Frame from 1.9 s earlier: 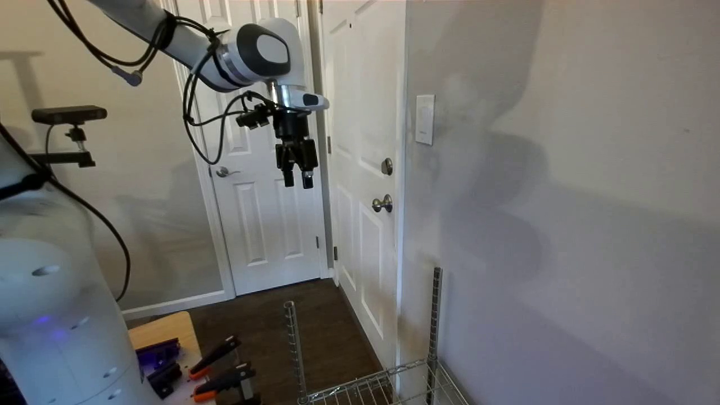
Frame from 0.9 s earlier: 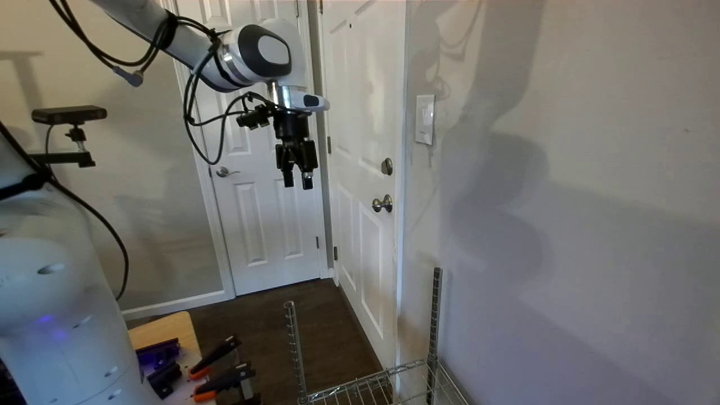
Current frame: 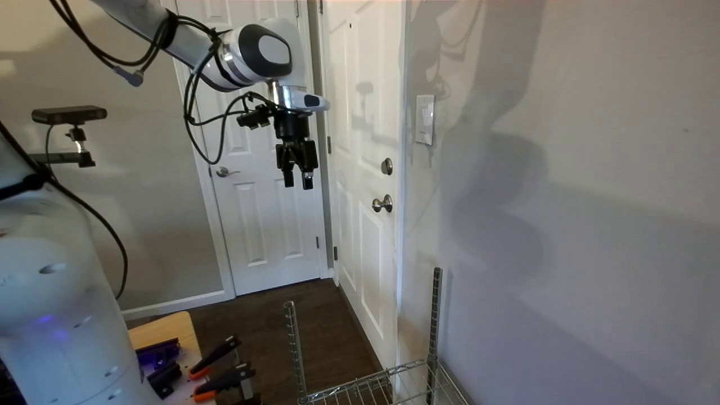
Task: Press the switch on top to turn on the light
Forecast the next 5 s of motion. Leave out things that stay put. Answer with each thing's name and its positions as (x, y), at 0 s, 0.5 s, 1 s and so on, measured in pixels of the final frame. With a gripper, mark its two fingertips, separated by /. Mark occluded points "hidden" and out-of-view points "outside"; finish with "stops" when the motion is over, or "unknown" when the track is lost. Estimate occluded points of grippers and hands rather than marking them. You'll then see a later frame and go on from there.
gripper: (308, 189)/(291, 187) (312, 190)/(296, 188) (344, 169)/(324, 174) (361, 137)/(339, 151) (365, 122)/(345, 138) (361, 119)/(342, 125) (362, 91)/(343, 96) (360, 86)/(342, 92) (360, 86)/(342, 93) (361, 52)/(342, 63) (362, 1)/(346, 17)

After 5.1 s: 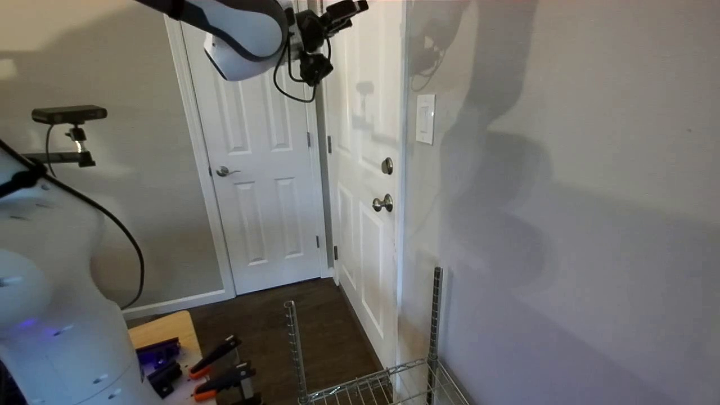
gripper: (364, 4)/(349, 19) (380, 18)/(365, 29) (372, 12)/(357, 23) (375, 16)/(360, 27) (379, 34)/(365, 43) (378, 45)/(364, 54) (382, 52)/(368, 60) (391, 63)/(378, 69) (393, 79)/(380, 83) (392, 89)/(381, 94) (392, 96)/(381, 100)

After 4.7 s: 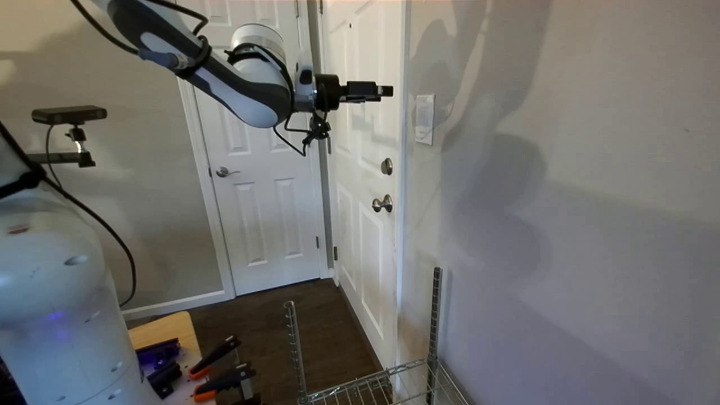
gripper: (392, 90)/(381, 95) (392, 99)/(381, 104) (391, 105)/(381, 109) (392, 109)/(381, 113) (396, 107)/(385, 111) (402, 113)/(390, 117) (406, 117)/(395, 121) (410, 115)/(399, 118) (413, 106)/(401, 110) (415, 109)/(404, 113) (424, 104)/(412, 108)

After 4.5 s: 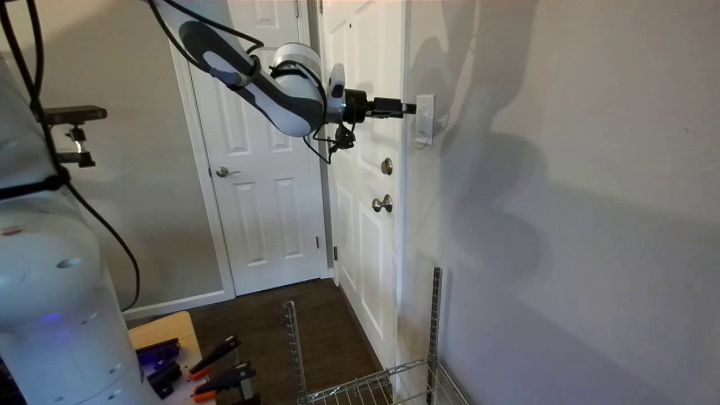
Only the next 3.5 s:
gripper: (415, 109)/(403, 113) (423, 104)/(411, 108) (428, 103)/(416, 107) (434, 102)/(422, 106) stops

